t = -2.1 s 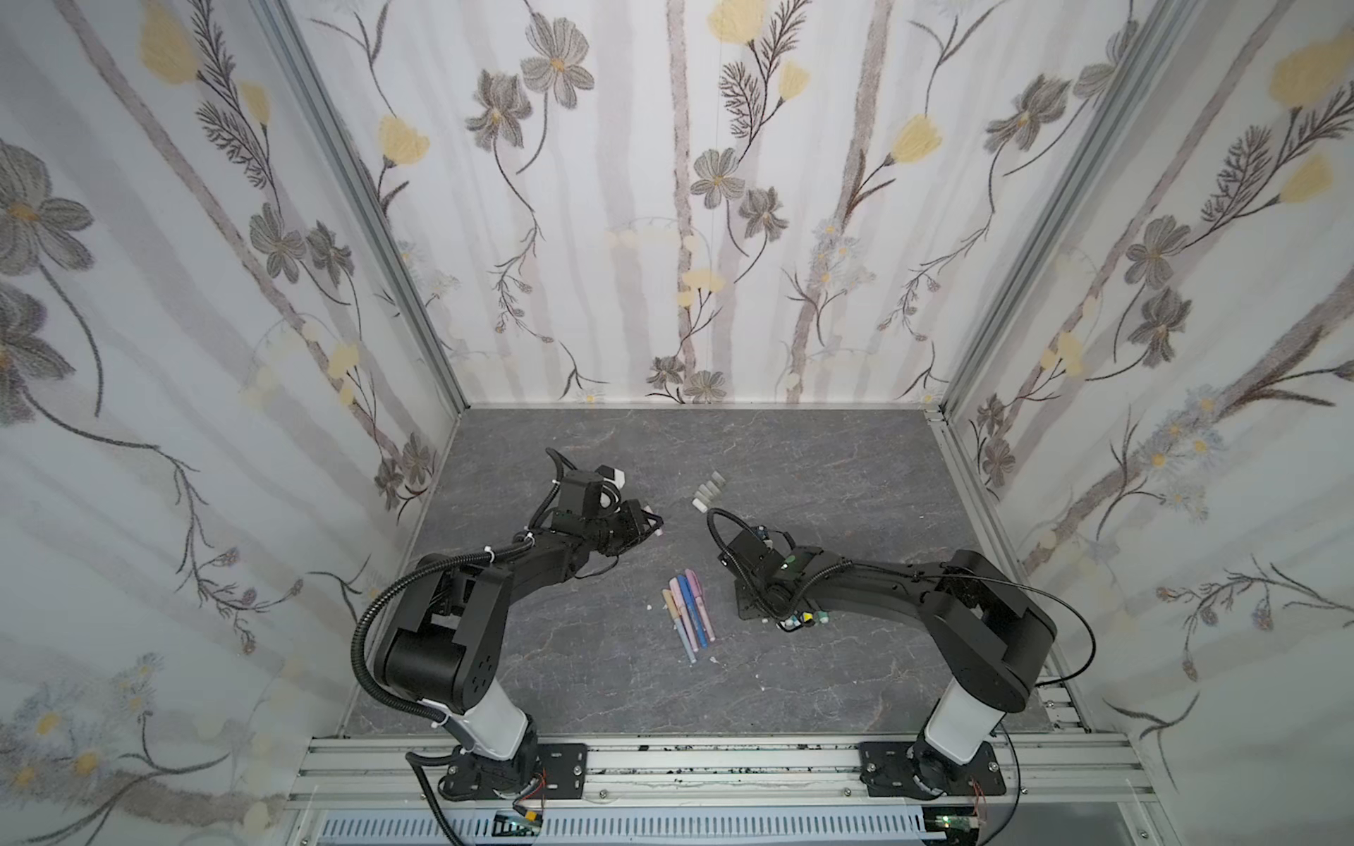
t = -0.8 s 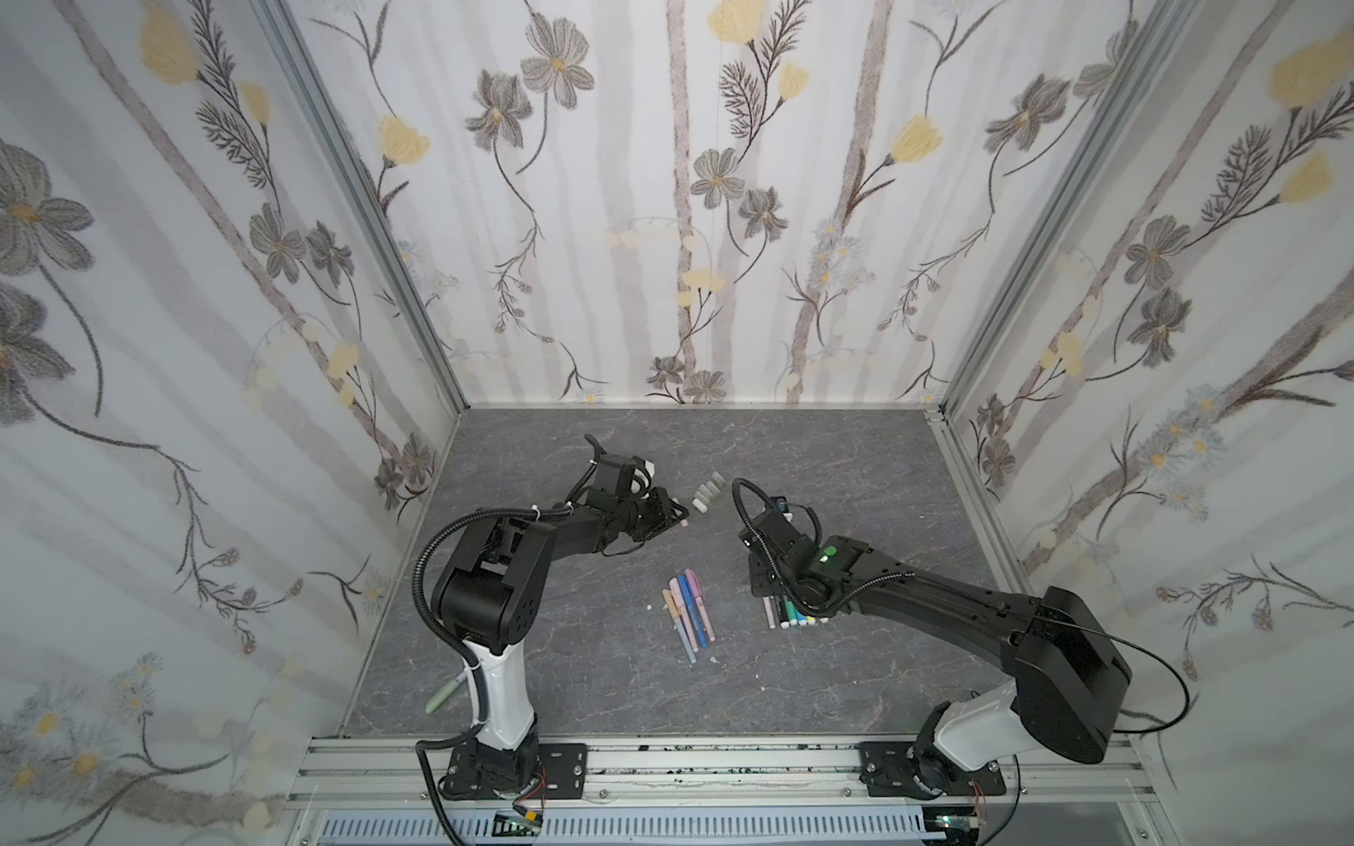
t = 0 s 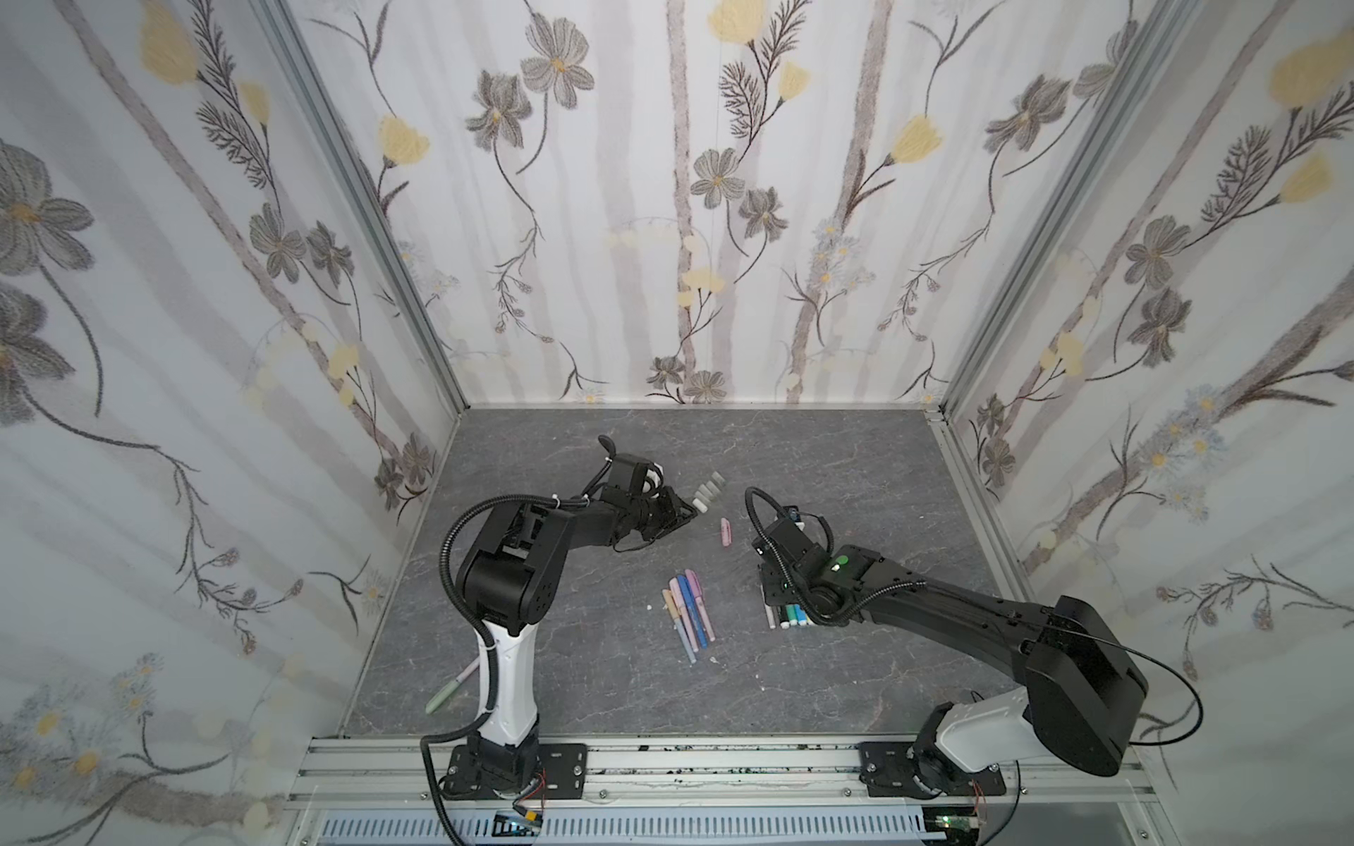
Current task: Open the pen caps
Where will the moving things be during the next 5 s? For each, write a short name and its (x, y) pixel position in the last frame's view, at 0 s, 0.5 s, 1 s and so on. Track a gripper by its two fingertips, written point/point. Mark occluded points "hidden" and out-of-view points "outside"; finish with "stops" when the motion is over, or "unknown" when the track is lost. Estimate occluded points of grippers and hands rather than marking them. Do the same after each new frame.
light pink pen cap: (726, 531) (726, 531) (726, 533) (728, 533) (728, 533) (728, 535) (719, 535) (708, 535) (684, 529) (680, 519) (683, 514)
left gripper: (696, 510)/(692, 518) (719, 516)/(713, 529) (727, 520)/(717, 531) (733, 520)/(720, 530) (736, 522)/(722, 529) (734, 528)/(723, 531) (724, 529)/(714, 531) (713, 529)/(704, 531) (688, 523)/(680, 526) (683, 513)/(676, 519) (685, 508)/(678, 515)

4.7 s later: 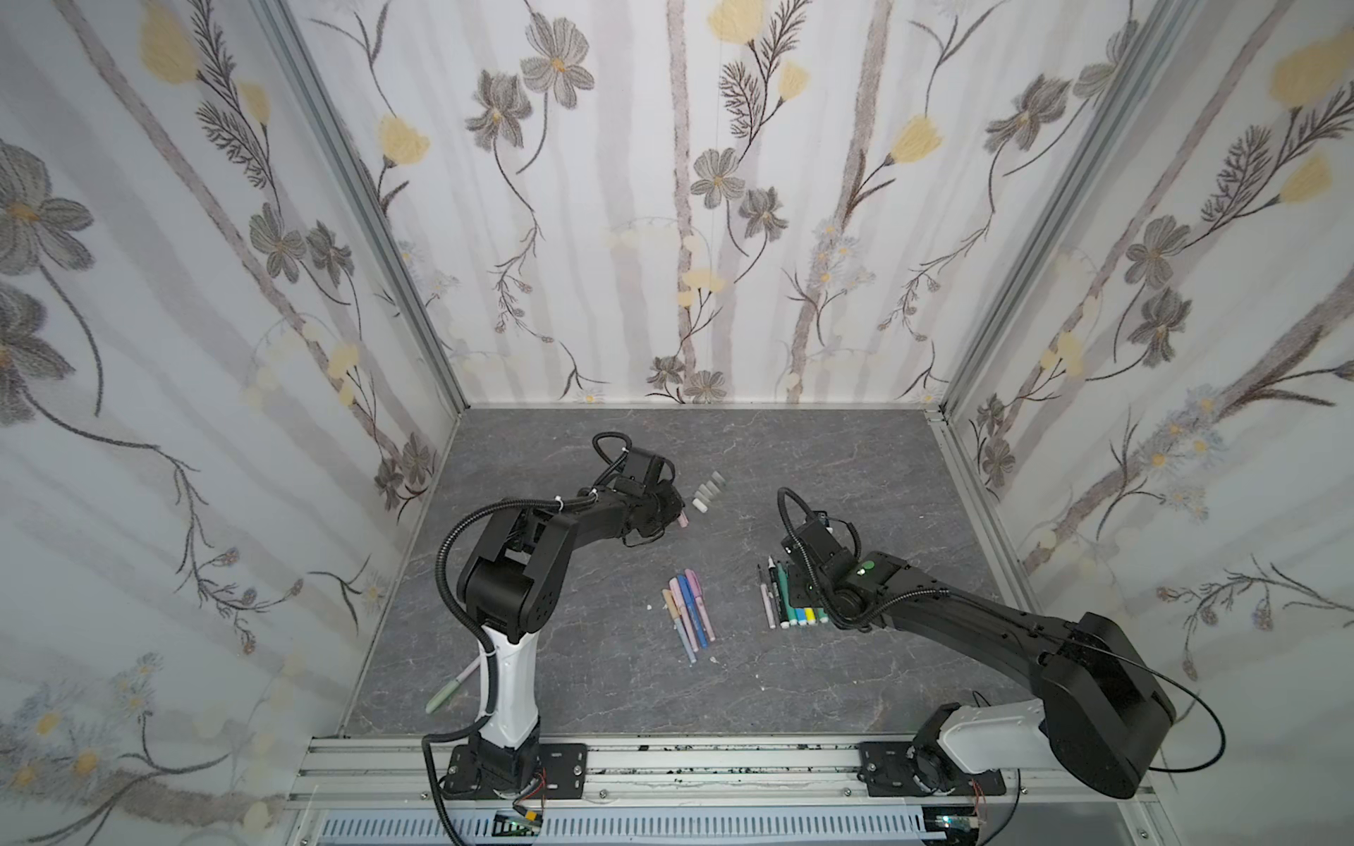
pink pen body: (702, 609) (702, 609) (702, 609) (702, 609) (702, 609) (702, 609) (702, 609) hidden (747, 554) stops
bright pink pen cap: (692, 582) (692, 582) (692, 582) (692, 582) (692, 582) (692, 582) hidden hidden (738, 525) stops
left gripper: (681, 510)/(675, 516) (686, 507)/(679, 514) (692, 503)/(683, 512) (680, 496)/(670, 509) (634, 494)/(627, 507) (605, 516)/(599, 531) (606, 518)/(600, 531) (621, 516)/(615, 530) (681, 516)/(678, 528) (724, 512)/(721, 522) (735, 515)/(732, 523)
right gripper: (789, 599)/(804, 596) (789, 601)/(804, 599) (789, 603)/(804, 601) (779, 602)/(793, 600) (725, 611)/(739, 607) (701, 618)/(716, 614) (697, 622)/(710, 618) (706, 615)/(715, 613) (737, 580)/(747, 578) (738, 560)/(749, 558) (736, 558)/(747, 556)

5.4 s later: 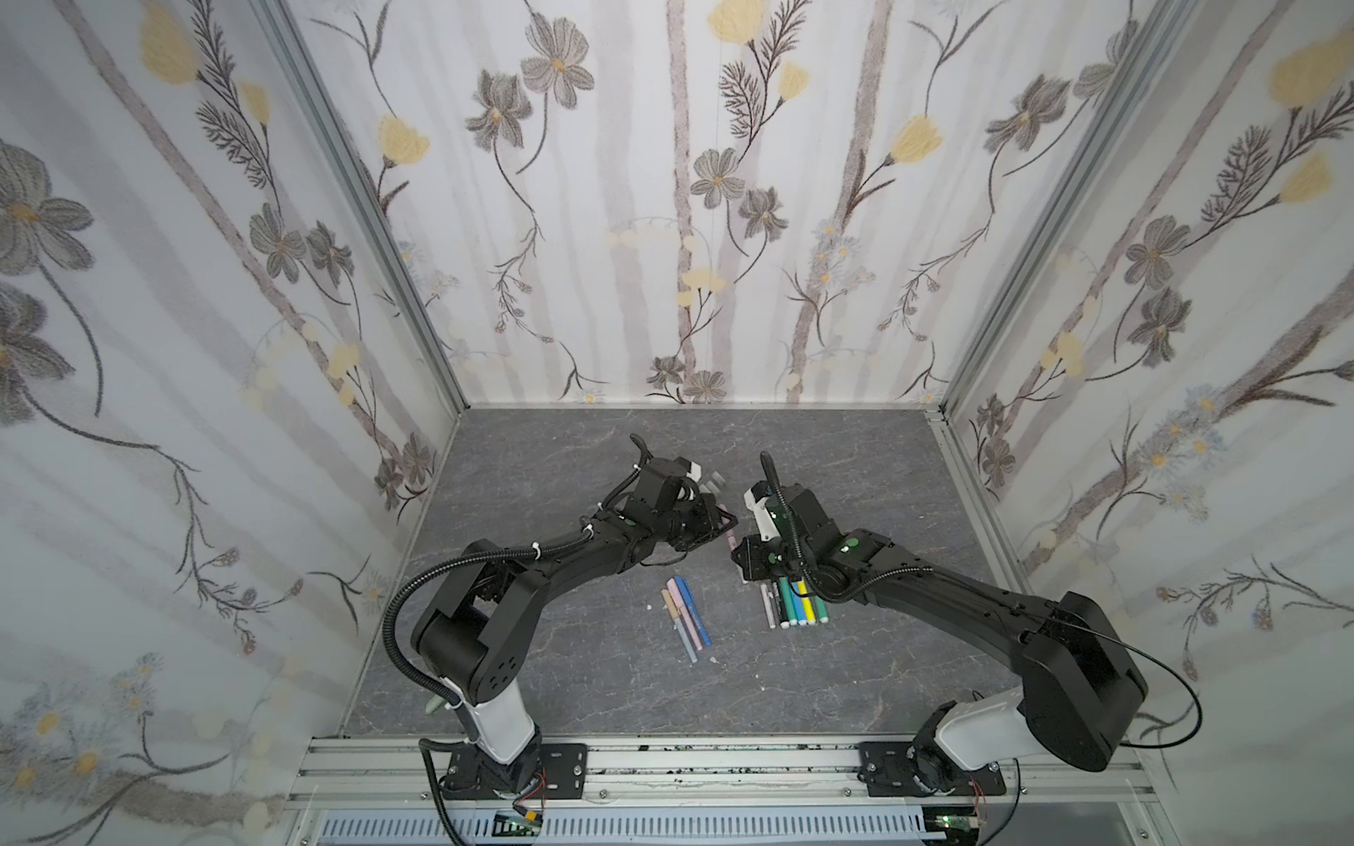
pink pen body: (738, 548) (736, 548) (741, 562) (756, 593) (758, 603) (760, 603) (762, 605) (764, 605) (764, 605) (764, 605) hidden
bright pink pen cap: (730, 520) (730, 520) (726, 499) (695, 492) (649, 515) (647, 521) (647, 527) (658, 531) (675, 520) stops
left gripper: (736, 518)/(732, 525) (736, 518)/(732, 525) (733, 495)/(728, 502) (702, 488)/(697, 494) (655, 511)/(651, 517) (654, 517)/(650, 523) (656, 522)/(652, 529) (666, 525)/(662, 531) (681, 516)/(677, 522) (683, 516)/(679, 525) (659, 514)/(654, 524)
right gripper: (736, 558)/(747, 556) (732, 554)/(743, 552) (741, 570)/(751, 568) (753, 600)/(764, 598) (753, 608)/(764, 606) (753, 611)/(764, 609) (753, 611)/(768, 609) (749, 596)/(764, 594) (764, 588)/(779, 586) (772, 599)/(787, 596) (744, 606)/(759, 603)

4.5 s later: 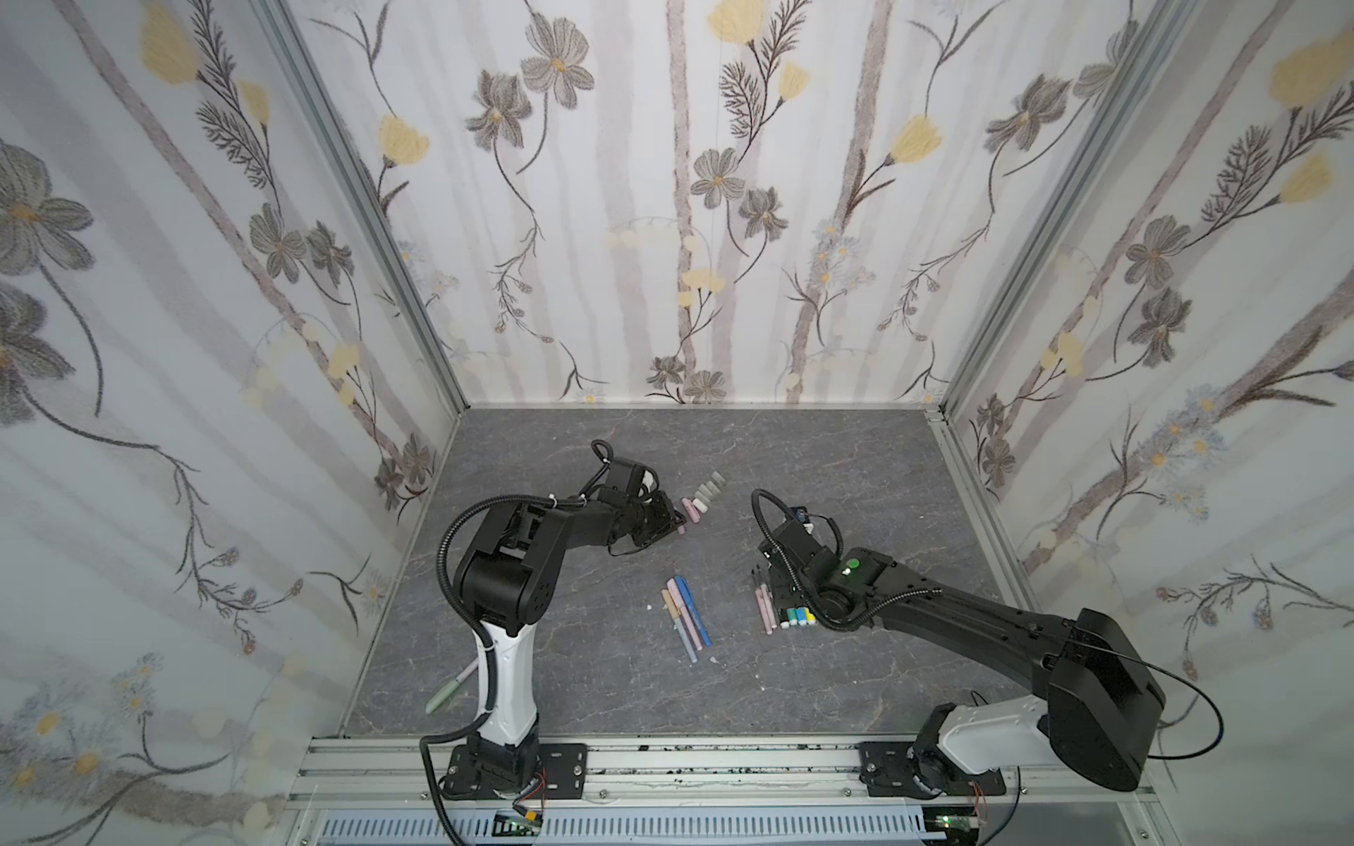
blue pen body: (694, 613) (694, 613) (694, 613) hidden hidden hidden hidden (751, 550) stops
blue pen cap: (683, 588) (683, 588) (683, 588) hidden hidden hidden hidden (738, 520) stops
left gripper: (683, 516)/(679, 525) (659, 514)/(654, 524) (635, 513)/(629, 523) (616, 517)/(609, 527) (616, 520)/(609, 529) (617, 515)/(611, 527) (666, 512)/(659, 524) (722, 510)/(716, 521) (736, 516)/(732, 525) stops
right gripper: (772, 599)/(787, 596) (744, 606)/(759, 603) (715, 613)/(730, 609) (691, 625)/(706, 620) (688, 628)/(702, 622) (689, 626)/(701, 622) (718, 597)/(729, 593) (750, 562)/(761, 558) (741, 556)/(751, 552) stops

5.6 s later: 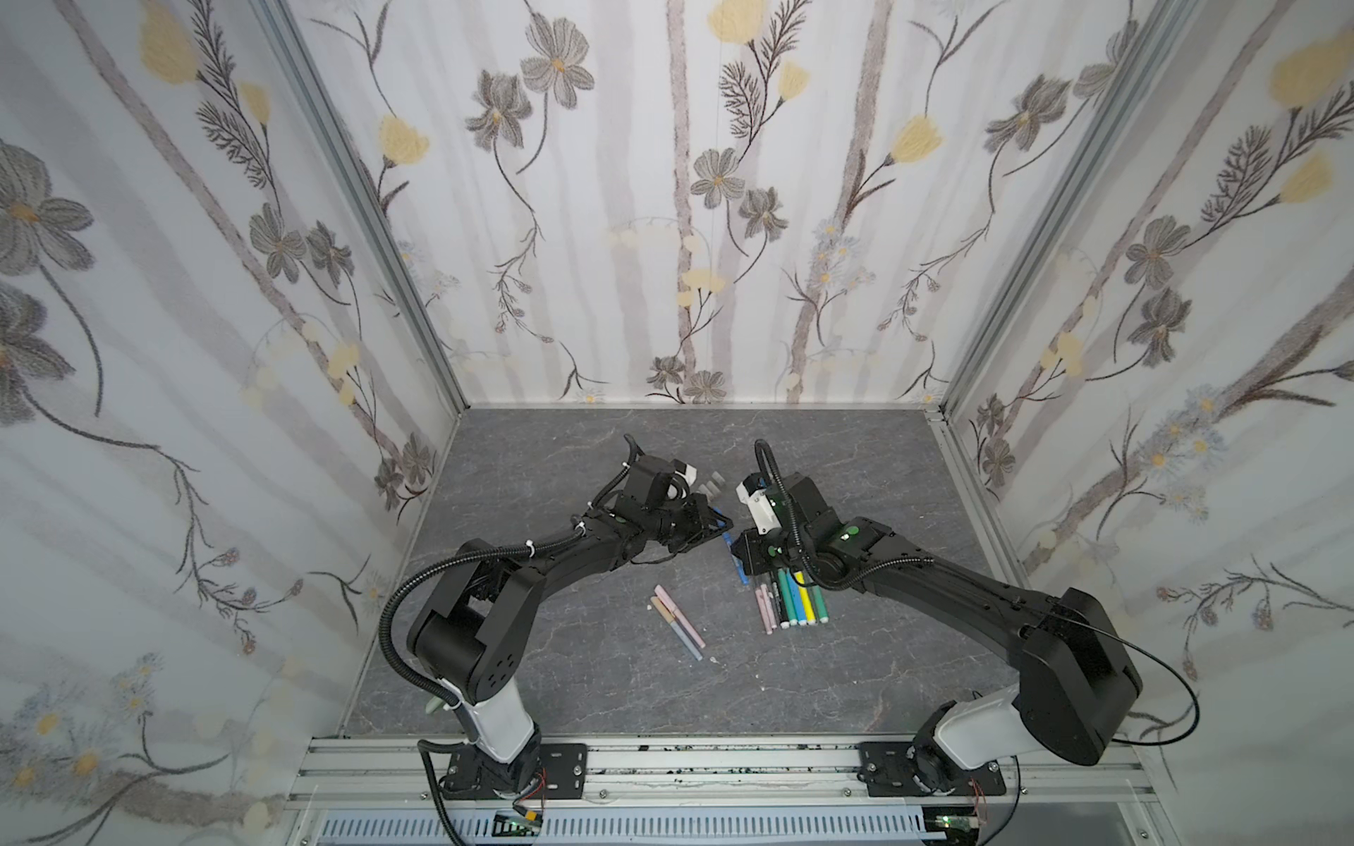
blue pen body: (738, 552) (738, 550) (738, 567) (738, 584) (743, 598) (753, 607) stops
blue pen cap: (726, 525) (728, 520) (707, 511) (685, 502) (663, 505) (639, 525) (644, 526) (649, 528) (656, 529) (666, 530) (677, 531)
left gripper: (732, 520)/(728, 529) (734, 516)/(730, 525) (713, 507)/(709, 516) (692, 498)/(688, 507) (669, 500)/(665, 509) (645, 518)/(641, 527) (651, 521)/(647, 528) (657, 523)/(652, 530) (664, 525)/(659, 531) (673, 525)/(668, 531) (682, 525)/(677, 531)
right gripper: (734, 554)/(745, 550) (734, 554)/(745, 550) (736, 574)/(746, 569) (737, 593)/(748, 589) (741, 607)/(751, 603) (747, 613)/(757, 609) (746, 607)/(758, 603) (745, 600)/(759, 596) (747, 597)/(762, 593) (753, 598)/(767, 593) (758, 598)/(773, 594)

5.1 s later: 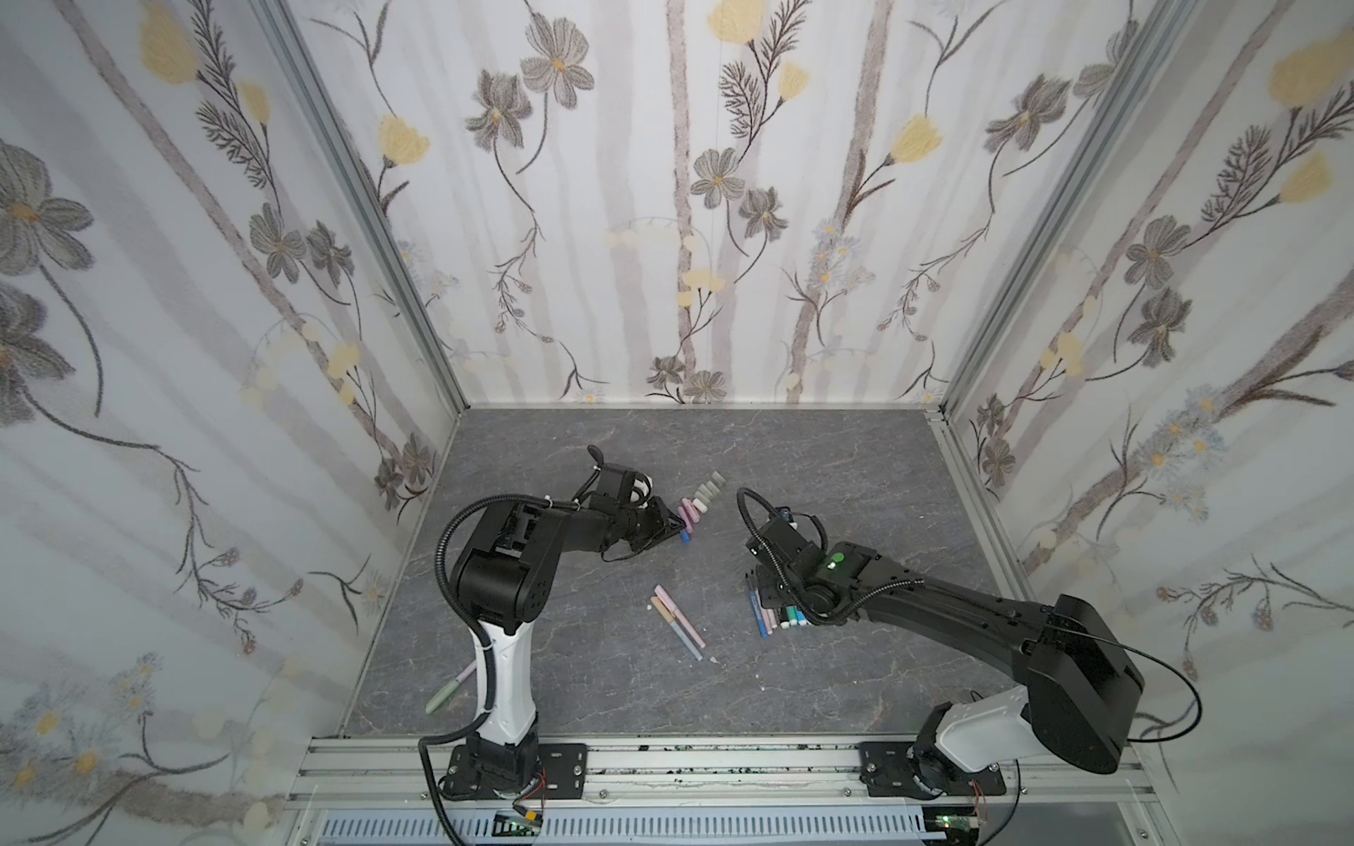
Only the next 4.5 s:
pale pink pen: (681, 618) (681, 618) (681, 618) (681, 618) (681, 618) (684, 616) (696, 607) (720, 569) stops
left gripper: (683, 525)/(679, 531) (664, 516)/(657, 527) (633, 505)/(624, 518) (607, 523)/(598, 536) (606, 525)/(597, 538) (609, 526)/(601, 539) (618, 525)/(610, 538) (667, 528)/(659, 541) (705, 532)/(698, 543) (718, 538)/(711, 547)
right gripper: (759, 599)/(774, 594) (741, 606)/(756, 601) (711, 620)/(726, 613) (683, 629)/(697, 620) (680, 631)/(693, 623) (684, 631)/(694, 624) (698, 622)/(708, 615) (724, 586)/(735, 581) stops

